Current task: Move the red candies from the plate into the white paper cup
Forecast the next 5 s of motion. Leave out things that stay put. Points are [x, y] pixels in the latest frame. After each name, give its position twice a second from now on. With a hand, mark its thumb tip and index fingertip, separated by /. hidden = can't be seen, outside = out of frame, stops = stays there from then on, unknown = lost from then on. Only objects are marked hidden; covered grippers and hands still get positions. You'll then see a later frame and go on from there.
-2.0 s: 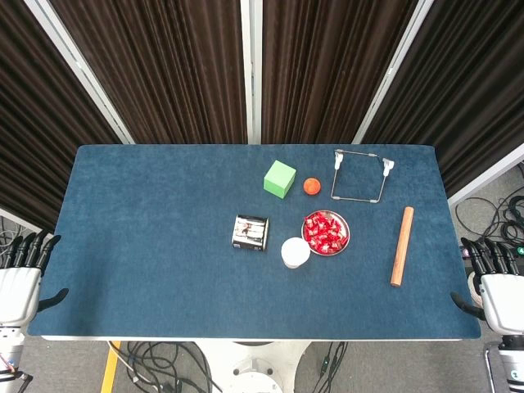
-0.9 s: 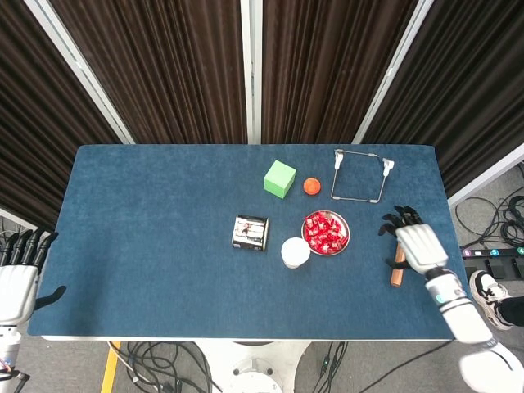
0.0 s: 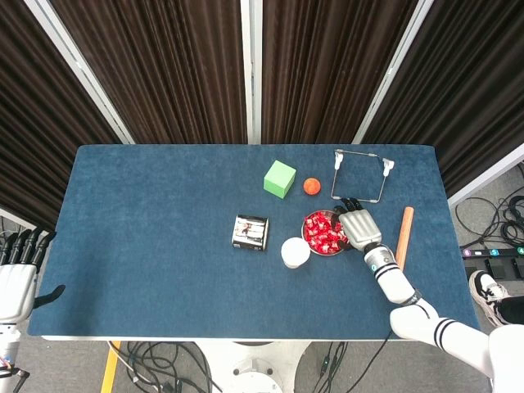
red wrapped candy: [335, 235] [332, 234] [337, 226] [315, 241] [296, 253] [289, 255] stops
red wrapped candy: [321, 237] [321, 237] [321, 237] hidden hidden [321, 237] [319, 237] [319, 236] [318, 233] [309, 236] [297, 252]
right robot hand: [339, 243]/[333, 228] [335, 238]/[330, 229] [338, 231]/[332, 220] [317, 245]/[312, 235] [312, 248]/[305, 237] [329, 244]/[319, 224] [322, 244]/[315, 230] [322, 242]/[317, 232] [321, 237]/[315, 228] [311, 241]/[305, 232] [309, 246]/[300, 233]

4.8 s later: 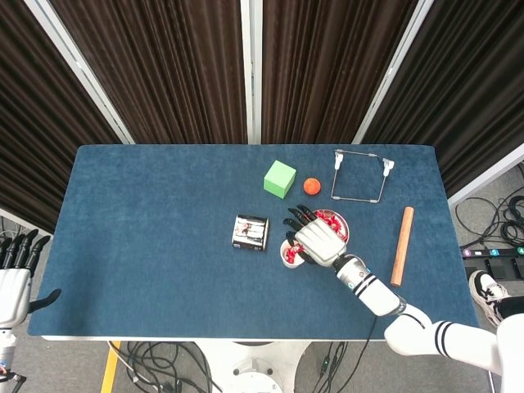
red wrapped candy: hidden [310, 223] [310, 223] [308, 223] [309, 217] [304, 230] [292, 252] [289, 256] stops
right robot hand: [300, 253]/[292, 246] [323, 237]/[311, 213] [316, 224]/[307, 207] [312, 229]/[305, 215] [311, 220]/[307, 212] [307, 234]/[301, 227] [305, 250]/[289, 226] [318, 239]/[306, 217] [314, 234]/[307, 219] [312, 229]/[306, 220] [306, 233]/[300, 226]

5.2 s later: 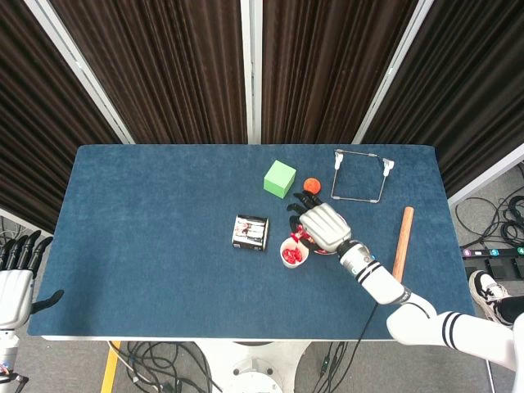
red wrapped candy: [298, 234] [294, 249] stops
red wrapped candy: hidden hidden [312, 241] [310, 240] [312, 240] [312, 234] [299, 239] [292, 250] stops
right robot hand: [300, 239]/[294, 232] [300, 252]/[285, 233] [317, 249]/[304, 229] [315, 246]/[306, 231] [315, 243]/[309, 234] [315, 237]/[309, 232] [302, 244]/[295, 238] [309, 251]/[300, 238] [332, 247]/[321, 223] [334, 249]/[324, 230] [333, 248]/[326, 237]

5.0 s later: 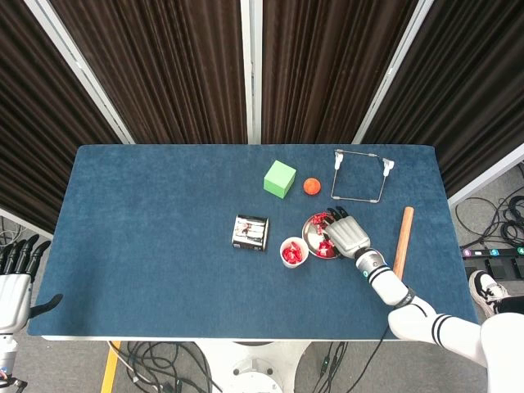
red wrapped candy: [328, 243] [318, 234] [297, 244] [294, 249] stops
red wrapped candy: [322, 228] hidden hidden hidden [323, 228] [322, 229] [322, 232] [314, 230] [300, 246] [296, 255] [296, 255]
right robot hand: [333, 248]/[326, 237] [321, 240]/[314, 230] [302, 248]/[293, 237] [311, 246]/[297, 228] [335, 235]/[326, 219] [328, 234]/[322, 223] [325, 233]/[319, 227] [317, 234]/[312, 228] [303, 246]/[293, 234] [311, 249]/[296, 230] [325, 253]/[314, 241]

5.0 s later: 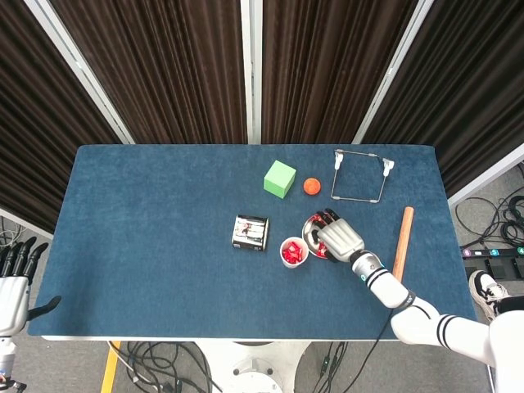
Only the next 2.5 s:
red wrapped candy: [322, 250] [321, 250] [321, 242] [306, 237] [296, 248] [295, 250]
right robot hand: [326, 253]/[315, 242] [326, 254]/[318, 245] [325, 245]/[318, 237] [310, 240]/[301, 230] [303, 246]/[289, 231] [360, 234]/[350, 205]

